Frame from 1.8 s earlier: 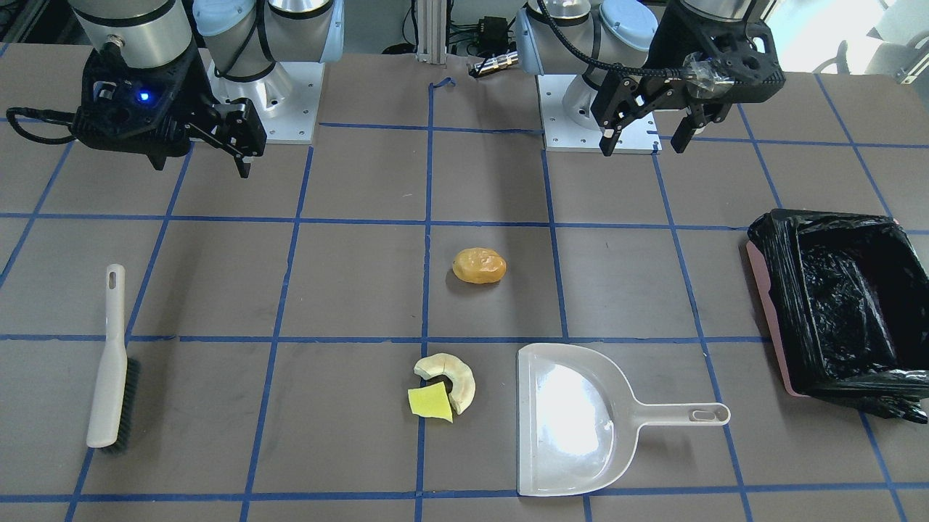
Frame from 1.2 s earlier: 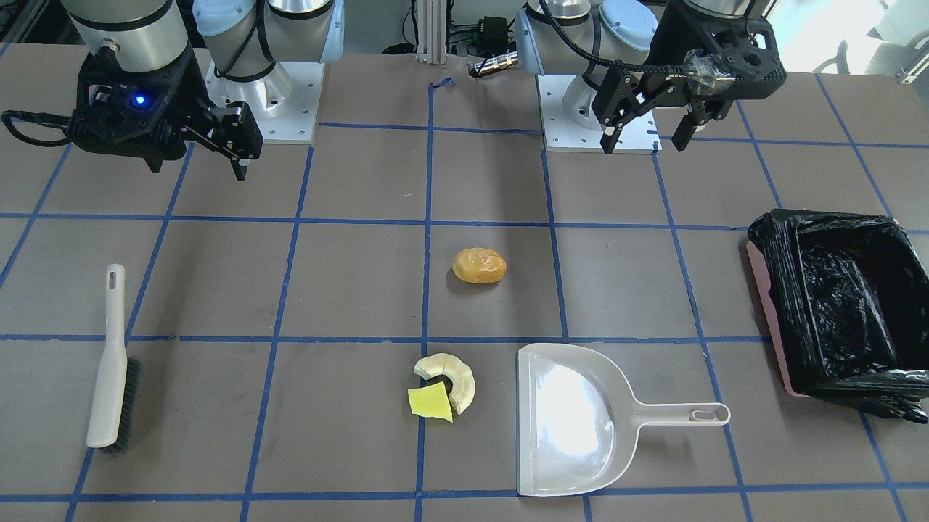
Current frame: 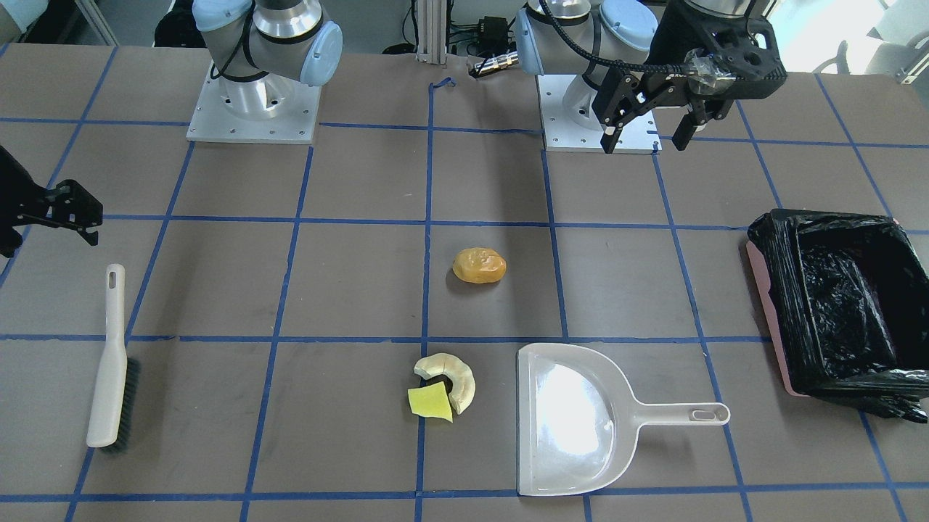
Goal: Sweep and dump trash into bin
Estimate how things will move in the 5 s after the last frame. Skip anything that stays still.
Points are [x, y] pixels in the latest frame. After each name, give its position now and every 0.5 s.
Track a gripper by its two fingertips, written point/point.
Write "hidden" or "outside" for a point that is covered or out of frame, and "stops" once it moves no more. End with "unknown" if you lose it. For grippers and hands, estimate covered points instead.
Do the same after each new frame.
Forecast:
white hand brush: [110, 365] [110, 365] [110, 365] [110, 365] [110, 365] [119, 362] [129, 358] [139, 353] [169, 357] [207, 362] [259, 366]
robot's left gripper: [673, 148]/[607, 149] [673, 148]/[607, 149] [673, 147]/[608, 149] [673, 148]/[607, 150] [675, 147]/[609, 149] [675, 147]/[610, 149] [675, 146]/[610, 148] [699, 169]/[630, 162] [745, 316]/[686, 274] [718, 414]/[693, 358] [699, 433]/[683, 377]
robot's right gripper: [94, 242]/[16, 252] [116, 282]/[49, 295] [140, 293]/[82, 305] [142, 300]/[92, 310] [137, 302]/[91, 311] [129, 304]/[102, 309] [125, 303]/[108, 306] [147, 286]/[130, 287] [205, 293]/[187, 294] [228, 296]/[211, 296] [285, 295]/[269, 295]

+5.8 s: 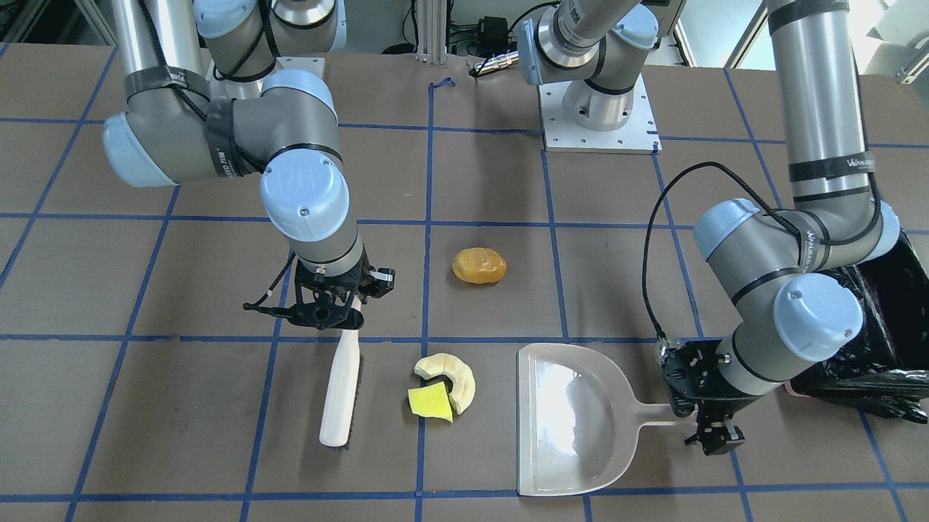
white hand brush: [343, 373] [362, 367] [377, 362] [384, 356] [391, 350] [397, 351] [402, 352] [408, 354] [457, 360] [518, 368] [576, 375]
pale curved peel slice: [450, 377] [450, 377] [450, 377] [450, 377] [450, 377] [450, 377] [451, 377] [451, 377] [493, 386] [546, 397] [596, 407]
yellow sponge piece: [431, 402] [431, 402] [431, 402] [431, 402] [431, 402] [432, 402] [433, 402] [434, 402] [477, 416] [532, 435] [585, 452]
robot's left gripper: [687, 444]/[669, 388] [678, 438]/[666, 398] [673, 425]/[669, 412] [671, 420]/[669, 414] [674, 431]/[666, 401] [676, 434]/[666, 396] [674, 425]/[668, 404] stops
robot's right gripper: [361, 298]/[345, 297] [390, 300]/[374, 299] [401, 292]/[386, 290] [410, 285]/[395, 283] [416, 282]/[402, 279] [426, 279]/[411, 277] [427, 279]/[412, 276] [435, 284]/[421, 281] [471, 303]/[457, 298] [528, 318]/[513, 313] [606, 307]/[591, 302]

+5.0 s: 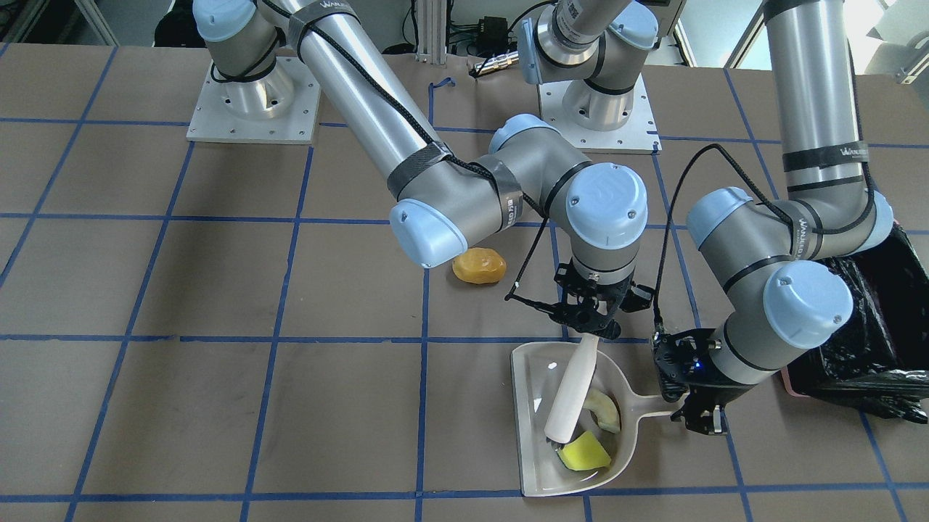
white hand brush: [576, 376] [547, 362] [482, 357] [430, 329] [415, 290] [429, 271] [444, 253] [466, 241] [496, 241] stops
white dustpan: [589, 416] [589, 416] [595, 392] [597, 345] [593, 302] [587, 291] [581, 281] [577, 274] stops
orange-brown bread roll: [479, 265] [479, 265] hidden hidden [480, 265] [482, 265] [485, 265] [499, 268] [525, 276] [521, 286] [518, 296]
pale curved peel slice: [597, 407] [589, 405] [594, 384] [597, 341] [594, 299] [588, 288] [582, 278] [577, 271] stops
yellow sponge piece: [585, 452] [584, 448] [588, 425] [590, 377] [587, 332] [581, 320] [575, 308] [570, 300] [569, 301] [573, 302] [577, 304]
robot's left gripper: [671, 420]/[666, 399] [671, 419]/[667, 399] [680, 400]/[677, 380] [681, 348]/[678, 330] [670, 295]/[668, 279] [654, 270]/[653, 254] [651, 271]/[650, 256] [650, 278]/[647, 263] stops
robot's right gripper: [606, 308]/[590, 303] [570, 287]/[555, 282] [497, 284]/[481, 279] [442, 256]/[426, 253] [425, 213]/[410, 210] [450, 182]/[437, 179] [455, 182]/[442, 179] [481, 186]/[468, 184] [526, 186]/[513, 183] [552, 189]/[539, 187] [528, 195]/[515, 191]

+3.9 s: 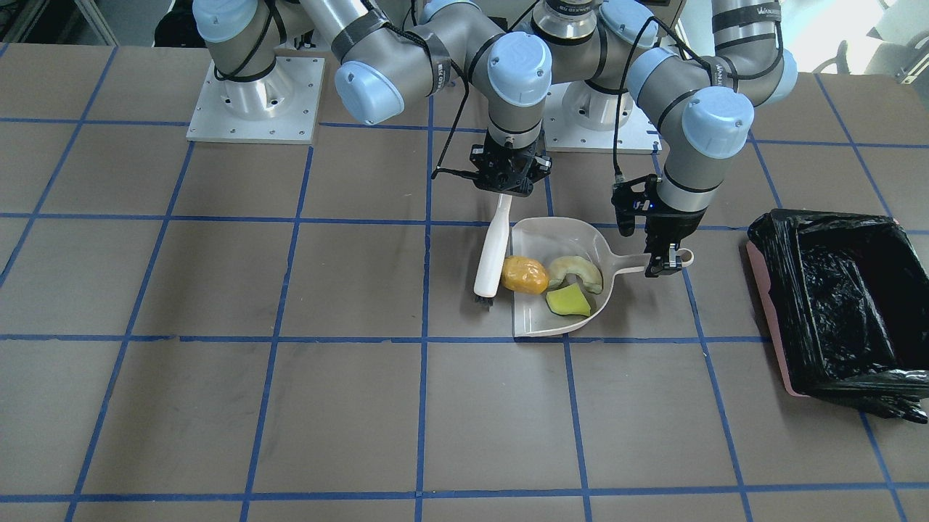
white hand brush: [495, 241] [497, 243] [500, 245] [496, 248] [494, 250] [507, 251] [523, 243] [538, 236] [539, 229] [505, 246] [469, 264]
orange-brown bread roll: [525, 274] [522, 284] [519, 294] [516, 301] [518, 304] [524, 304] [535, 306] [546, 307] [555, 307] [559, 312] [565, 316]
yellow sponge piece: [568, 300] [572, 302] [576, 304] [578, 304] [578, 305] [578, 306] [580, 305] [583, 304] [585, 303] [589, 308] [595, 313]
robot's right gripper: [514, 185]/[501, 183] [552, 188]/[539, 185] [533, 195]/[520, 191] [514, 196]/[501, 192] [507, 199]/[494, 195] [523, 203]/[510, 199] [548, 192]/[534, 190] [565, 177]/[551, 176] [553, 175]/[540, 173] [528, 181]/[515, 177] [492, 208]/[478, 204]

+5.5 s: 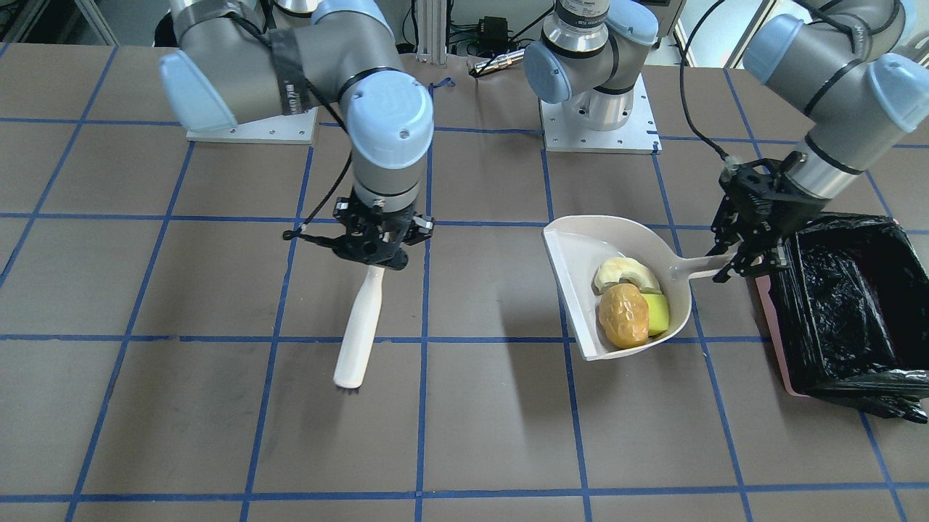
white hand brush: [361, 319] [277, 343] [193, 367] [109, 390] [105, 391] [106, 390] stops
white dustpan: [630, 283] [719, 268] [807, 253] [896, 239] [911, 254] [919, 268] [919, 282] [914, 350] [857, 397] [751, 424] [675, 424]
orange-brown bread roll: [624, 315] [722, 297] [819, 279] [917, 262] [917, 285] [887, 308] [813, 323] [813, 323] hidden hidden hidden
pale curved peel slice: [627, 274] [720, 257] [814, 241] [907, 224] [914, 242] [891, 266] [819, 294] [814, 298] hidden hidden hidden
yellow sponge piece: [652, 313] hidden hidden hidden hidden hidden [849, 326] [849, 326] hidden hidden hidden
robot's left gripper: [712, 283]/[703, 267] [813, 242]/[801, 226] outside/[921, 195] outside outside outside outside outside outside [827, 415]/[812, 394] [739, 427]/[731, 406]
robot's right gripper: [392, 244]/[377, 240] [227, 287]/[209, 286] [126, 320]/[108, 318] [132, 326]/[114, 325] [133, 325]/[116, 325] [135, 325]/[118, 325] [138, 326]/[107, 325] [127, 311]/[63, 307] [123, 251]/[52, 243] [147, 233]/[69, 226] [186, 225]/[105, 219]

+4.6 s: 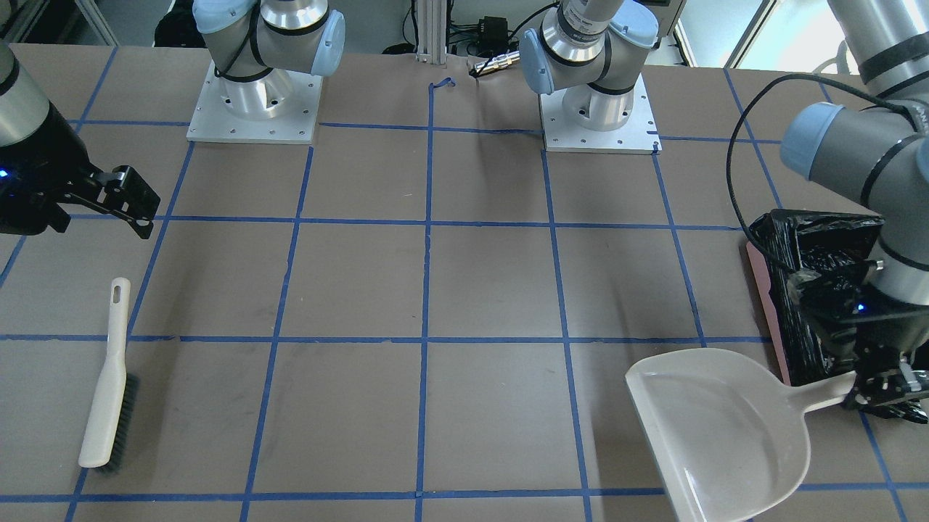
white dustpan: [736, 428] [664, 423] [615, 419] [610, 414] [605, 408] stops
robot's left gripper: [811, 418]/[798, 397] [728, 427]/[720, 406] [689, 417]/[684, 396] [684, 410]/[679, 390] [687, 414]/[683, 394] [687, 415]/[682, 394] [686, 429]/[672, 372] [685, 354]/[659, 297] [702, 252]/[648, 211] [726, 210]/[658, 201] [716, 192]/[651, 196]
robot's right gripper: [147, 232]/[68, 226] [199, 223]/[118, 217] [257, 212]/[178, 210] [262, 205]/[183, 204] [274, 207]/[198, 208] [281, 209]/[209, 211] [290, 205]/[219, 208] [286, 192]/[213, 194] stops

